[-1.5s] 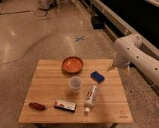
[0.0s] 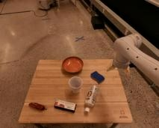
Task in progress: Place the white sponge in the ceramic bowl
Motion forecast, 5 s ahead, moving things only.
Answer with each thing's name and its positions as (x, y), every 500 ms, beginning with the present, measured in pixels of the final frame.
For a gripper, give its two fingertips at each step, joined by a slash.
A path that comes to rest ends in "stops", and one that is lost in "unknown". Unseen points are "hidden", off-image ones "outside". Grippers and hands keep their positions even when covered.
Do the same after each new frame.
blue and white sponge: (97, 77) (97, 77) (97, 77) (97, 77) (97, 77) (98, 77) (98, 77) (98, 77) (99, 77) (95, 74) (88, 71)
robot's right gripper: (124, 74)/(106, 71) (124, 74)/(106, 71) (116, 75)/(98, 73) (104, 78)/(88, 77) (101, 76)/(87, 76) (103, 74)/(89, 76) (104, 75)/(91, 76) (103, 75)/(91, 77) (99, 77)/(94, 78) (92, 73)/(91, 73) (84, 70)/(83, 70)

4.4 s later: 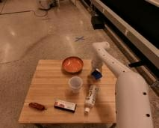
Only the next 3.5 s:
blue and white sponge: (97, 74) (89, 71) (82, 70) (79, 66) (77, 63) (76, 61) stops
robot's right gripper: (93, 74)/(92, 74) (86, 71)/(85, 71) (78, 69)/(77, 69) (72, 65)/(71, 65) (75, 60)/(70, 61) (75, 60)/(70, 61) (75, 60)/(70, 61) (77, 60)/(67, 62)

